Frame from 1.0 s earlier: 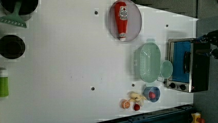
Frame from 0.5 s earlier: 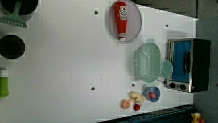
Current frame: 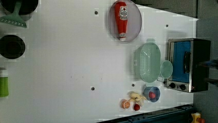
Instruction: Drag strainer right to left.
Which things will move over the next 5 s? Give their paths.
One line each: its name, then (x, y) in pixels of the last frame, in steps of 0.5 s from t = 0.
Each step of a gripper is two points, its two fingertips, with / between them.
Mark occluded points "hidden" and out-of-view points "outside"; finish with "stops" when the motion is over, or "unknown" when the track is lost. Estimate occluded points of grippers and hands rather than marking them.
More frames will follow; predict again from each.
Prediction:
green oval strainer: (147, 63) (147, 63) (147, 63) (146, 63) (141, 63) (137, 63) (130, 63) (119, 62) (109, 61) (99, 63) (86, 64)
black robot gripper: (199, 65)/(204, 80) (154, 67)/(160, 81) (147, 63)/(149, 75) (140, 60)/(140, 71) (135, 60)/(135, 71) (130, 59)/(130, 70) (122, 59)/(122, 71) (109, 58)/(109, 71) (96, 57)/(96, 71) (86, 59)/(85, 74) (72, 60)/(72, 77)

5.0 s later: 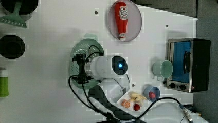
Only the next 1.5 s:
green oval strainer: (87, 64) (82, 63) (82, 65) (82, 65)
black robot gripper: (72, 60)/(72, 77) (67, 60)/(68, 77) (81, 65)/(88, 82) (127, 38)/(137, 57)

